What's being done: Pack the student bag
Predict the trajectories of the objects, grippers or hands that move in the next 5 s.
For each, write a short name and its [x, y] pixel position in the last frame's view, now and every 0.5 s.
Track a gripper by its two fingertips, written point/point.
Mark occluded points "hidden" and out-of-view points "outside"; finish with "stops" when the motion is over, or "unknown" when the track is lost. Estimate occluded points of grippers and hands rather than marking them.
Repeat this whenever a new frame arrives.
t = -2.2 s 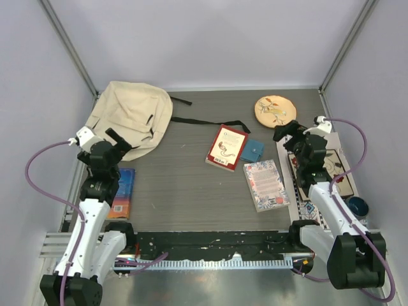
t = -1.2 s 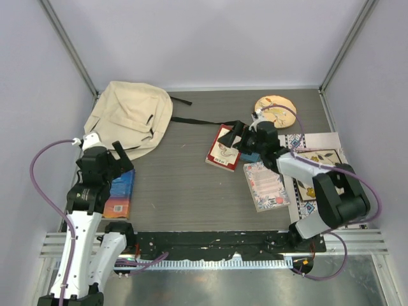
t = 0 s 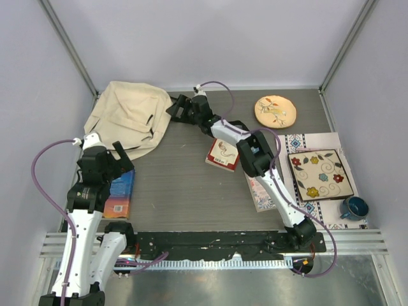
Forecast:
cream backpack: [129, 119] [129, 119] [130, 118] [150, 113] [176, 125] [188, 145] [192, 152] [195, 153] stops
robot's left gripper: [105, 170]/[128, 159] [106, 170]/[128, 159] [108, 170]/[130, 159] [107, 170]/[130, 159] [118, 164]/[139, 155] [142, 163]/[154, 151] [170, 176]/[188, 168] [184, 177]/[201, 166] [189, 179]/[206, 167] [200, 176]/[211, 167] [194, 181]/[208, 169]
robot's right gripper: [166, 112]/[179, 117] [161, 114]/[169, 118] [165, 116]/[166, 116] [167, 87]/[168, 88] [205, 116]/[205, 116] [220, 145]/[221, 146] [226, 153]/[227, 153] [230, 158]/[231, 158] [233, 156]/[234, 156] stops

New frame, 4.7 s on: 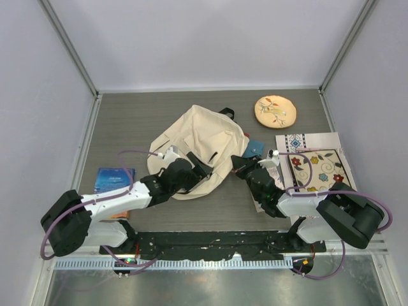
robot's left gripper: [198, 179]/[211, 168] [195, 182]/[208, 170] [200, 181]/[212, 169] [203, 180]/[211, 170] [203, 177]/[209, 170] [205, 176]/[206, 175] [203, 178]/[203, 178] [197, 180]/[197, 180] [201, 180]/[202, 180] [206, 184]/[207, 184] [208, 186]/[208, 186]
robot's right gripper: [234, 156]/[234, 156] [234, 156]/[234, 156] [233, 157]/[233, 157] [232, 157]/[232, 158] [232, 157]/[233, 157] [232, 157]/[233, 157] [233, 154]/[233, 154] [228, 145]/[238, 151] [234, 156]/[244, 163] [217, 181]/[228, 187] [215, 174]/[226, 180]

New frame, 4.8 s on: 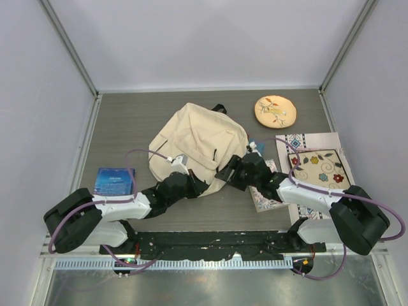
cream backpack: [198, 150] [197, 151] [196, 152] [195, 151] [189, 150] [187, 152] [186, 153] [186, 153] [186, 154] [185, 153] [181, 151]
robot's left gripper: [207, 185]/[208, 185] [209, 188]/[209, 188] [208, 189]/[208, 189] [192, 187]/[192, 187] [181, 191]/[182, 191] [190, 189]/[190, 188] [191, 180]/[191, 180] [192, 181]/[192, 181] [194, 183]/[194, 183] [198, 186]/[199, 185] [182, 184]/[182, 184]
robot's right gripper: [216, 176]/[227, 182] [215, 179]/[225, 183] [220, 182]/[220, 183] [223, 175]/[223, 175] [218, 160]/[219, 161] [221, 156]/[232, 159] [236, 146]/[253, 153] [233, 167]/[246, 176] [209, 179]/[219, 192] [205, 177]/[206, 178] [209, 166]/[210, 167]

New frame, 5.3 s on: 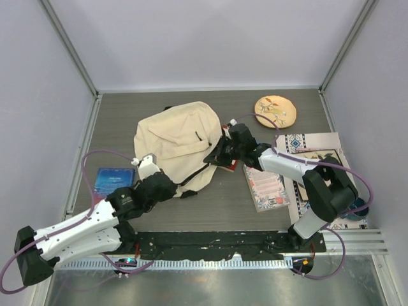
cream backpack: [178, 149] [179, 150] [180, 152] [180, 152] [182, 151] [184, 150] stops
robot's left gripper: [175, 186]/[175, 185] [187, 188]/[187, 188] [193, 186]/[193, 186] [195, 186]/[195, 186] [177, 185]/[177, 185] [175, 188]/[175, 188] [179, 187]/[179, 187] [181, 187]/[181, 187] [170, 187]/[170, 187] [158, 178]/[158, 177] [164, 187]/[165, 187]
robot's right gripper: [206, 160]/[207, 161] [223, 160]/[236, 168] [207, 170]/[217, 180] [207, 173]/[209, 176] [213, 163]/[214, 163] [210, 156]/[219, 162] [218, 175]/[228, 185] [198, 177]/[208, 188] [201, 179]/[201, 180] stops

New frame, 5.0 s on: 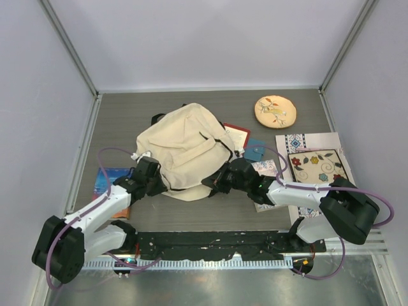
blue and orange book: [113, 194] [113, 194] [113, 194] [113, 194] [113, 194] [113, 194] [119, 194] [128, 193] [135, 193] [137, 191] [139, 188]
robot's left gripper: [165, 188]/[165, 188] [161, 179]/[161, 179] [150, 182]/[163, 177] [122, 174]/[144, 163] [89, 183]/[105, 164] [84, 187]/[98, 169] [90, 191]/[104, 173] [104, 195]/[115, 176] [117, 196]/[124, 177] [120, 199]/[128, 182] [122, 188]/[124, 185]
robot's right gripper: [203, 181]/[204, 181] [205, 182]/[205, 182] [200, 177]/[210, 185] [206, 166]/[218, 172] [188, 180]/[201, 183] [173, 185]/[186, 185] [164, 183]/[177, 183] [151, 191]/[165, 190] [148, 194]/[162, 192] stops

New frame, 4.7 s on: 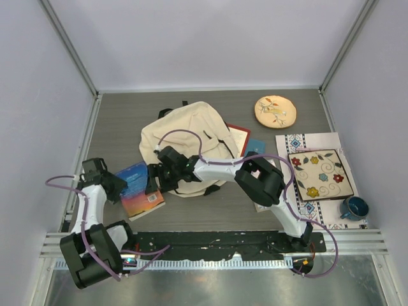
cream backpack: [189, 149] [192, 148] [193, 147] [193, 147] [193, 147] [193, 147] [194, 146] stops
blue and orange book: [138, 191] [139, 187] [146, 181] [155, 172] [163, 168] [170, 177] [176, 177] [178, 177] [182, 171] [183, 166] [183, 165]
red and cream book: [229, 145] [232, 144] [233, 143] [233, 143] [233, 143] [234, 142] [234, 142] stops
robot's left gripper: [121, 196]/[127, 187] [124, 184]/[126, 180] [126, 178]/[127, 178] [131, 159]/[131, 159] [152, 168]/[152, 167] [152, 179]/[157, 169] [159, 182]/[165, 173] [163, 182]/[169, 175] [154, 166]/[166, 156] [168, 151]/[172, 145] [179, 145]/[179, 145]
robot's right gripper: [146, 194]/[160, 193] [147, 193]/[161, 192] [147, 193]/[161, 192] [163, 172]/[176, 173] [186, 174]/[199, 178] [180, 174]/[193, 178] [178, 178]/[189, 182] [180, 182]/[185, 183] [183, 177]/[187, 177] [187, 172]/[188, 172] [190, 171]/[190, 171]

